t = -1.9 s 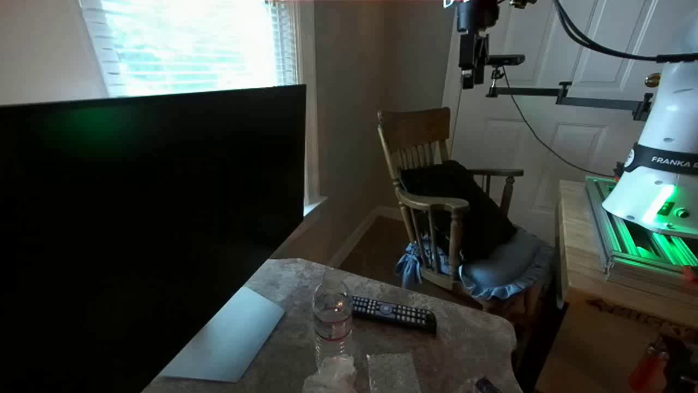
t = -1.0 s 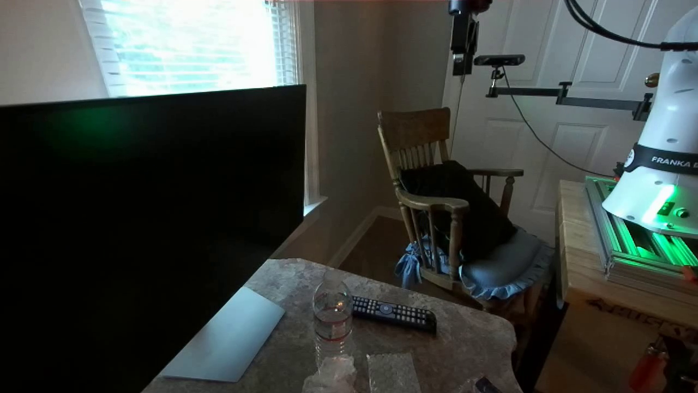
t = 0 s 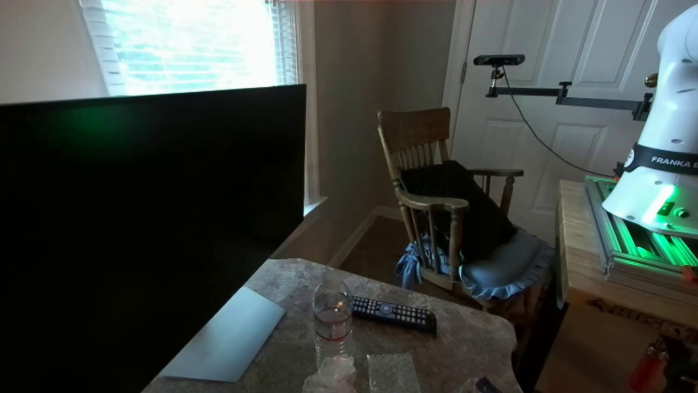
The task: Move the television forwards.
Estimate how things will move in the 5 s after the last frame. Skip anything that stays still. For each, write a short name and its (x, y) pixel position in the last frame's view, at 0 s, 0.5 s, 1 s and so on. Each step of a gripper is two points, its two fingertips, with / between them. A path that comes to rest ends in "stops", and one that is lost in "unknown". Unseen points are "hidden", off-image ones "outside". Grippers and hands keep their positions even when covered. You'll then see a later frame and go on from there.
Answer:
gripper: outside outside (302, 4)/outside (293, 20)/(277, 13) (282, 38)/(276, 38) (281, 54)/(281, 54) (287, 64)/(286, 64) (290, 78)/(290, 78) (290, 83)/(290, 83) (276, 75)/(276, 75) (279, 87)/(279, 87)

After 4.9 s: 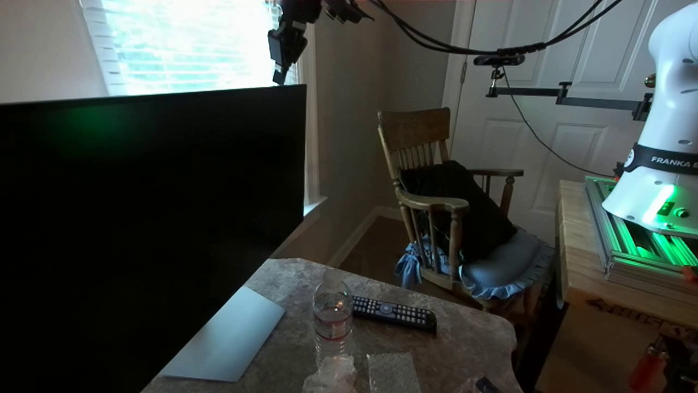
black flat-screen television: (140, 231) (140, 231) (140, 231) (141, 231) (141, 230) (143, 229) (146, 228) (148, 228) (152, 227) (155, 226) (158, 225)
gripper: (278, 83)/(278, 83) (281, 95)/(281, 95) (284, 96)/(284, 96) (287, 92)/(287, 92) (291, 92)/(291, 92) (297, 92)/(296, 92) (302, 93)/(302, 93) (306, 94)/(306, 94) (310, 95)/(309, 95) (315, 95)/(315, 95) (317, 93)/(317, 93)

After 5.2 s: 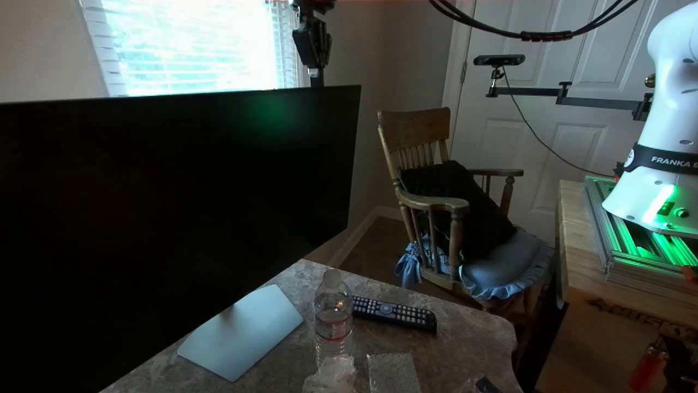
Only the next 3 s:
gripper: (318, 92)/(318, 92) (317, 90)/(317, 90) (286, 64)/(286, 64) (281, 13)/(275, 11) outside outside outside

